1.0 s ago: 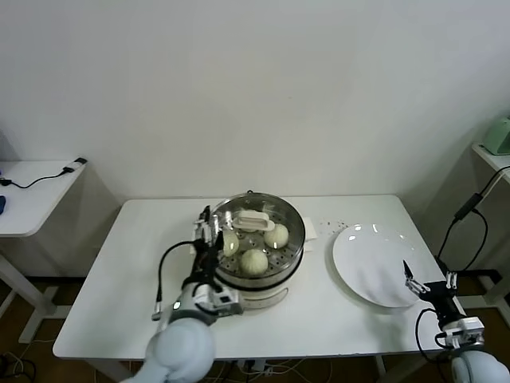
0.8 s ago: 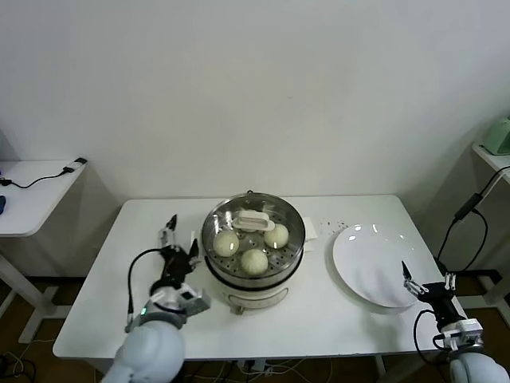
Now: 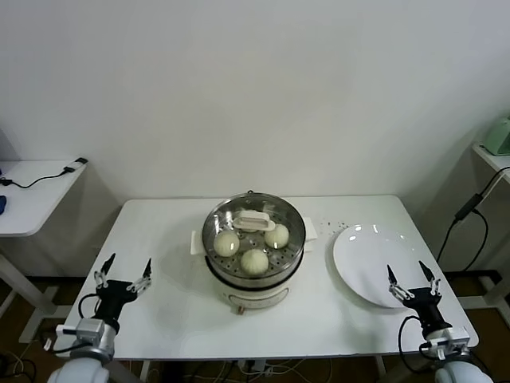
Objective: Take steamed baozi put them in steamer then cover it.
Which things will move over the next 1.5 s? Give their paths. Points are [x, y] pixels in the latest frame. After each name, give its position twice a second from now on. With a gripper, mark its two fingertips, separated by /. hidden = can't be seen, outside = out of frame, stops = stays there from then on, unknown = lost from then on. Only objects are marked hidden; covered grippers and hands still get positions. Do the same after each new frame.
robot's right gripper: [417, 264]/[386, 268] [410, 261]/[380, 266] [403, 260]/[373, 265] [400, 258]/[371, 263]

